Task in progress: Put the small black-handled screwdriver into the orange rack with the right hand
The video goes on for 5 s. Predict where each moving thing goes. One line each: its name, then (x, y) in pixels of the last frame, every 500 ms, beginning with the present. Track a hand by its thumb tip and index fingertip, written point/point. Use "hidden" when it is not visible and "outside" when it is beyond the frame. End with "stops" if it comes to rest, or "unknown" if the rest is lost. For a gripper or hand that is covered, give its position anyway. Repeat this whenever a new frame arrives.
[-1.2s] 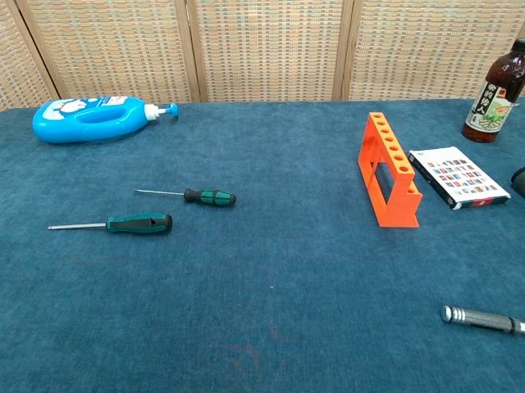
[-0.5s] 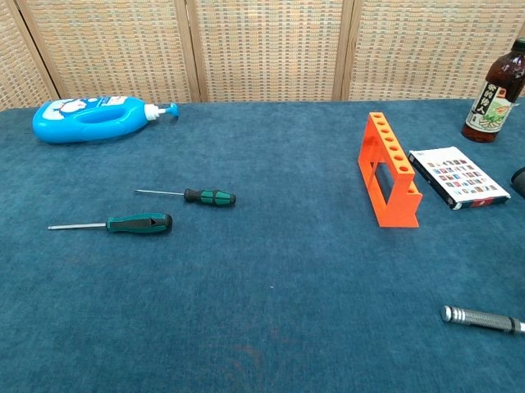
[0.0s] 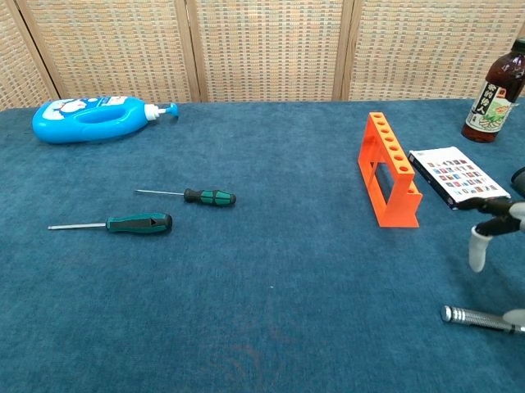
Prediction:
small black-handled screwdriver with silver cap: (517, 327) (517, 327) (517, 326) (510, 315) (479, 246) (443, 104) (395, 59) (399, 67) (400, 82) (399, 84) (400, 95)
right robot hand: (504, 317)/(477, 270) (484, 337)/(465, 301) (488, 333)/(476, 307) (483, 323)/(474, 304) (463, 254)/(456, 230) (432, 98)/(438, 55) (385, 41)/(393, 16) (391, 53)/(398, 29) (395, 68)/(405, 48) (394, 70)/(405, 50) (396, 81)/(402, 65)

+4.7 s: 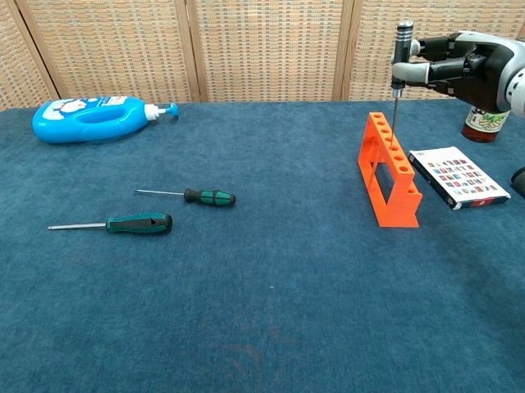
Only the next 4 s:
small black-handled screwdriver with silver cap: (398, 84) (401, 102) (402, 120) (398, 136) (395, 143) (397, 147) (394, 146) stops
right robot hand: (394, 70)/(404, 49) (398, 89)/(400, 75) (399, 108)/(399, 93) (396, 124)/(395, 110) (395, 133)/(394, 120) (395, 138)/(394, 126) (408, 128)/(403, 80) (416, 122)/(409, 52) outside

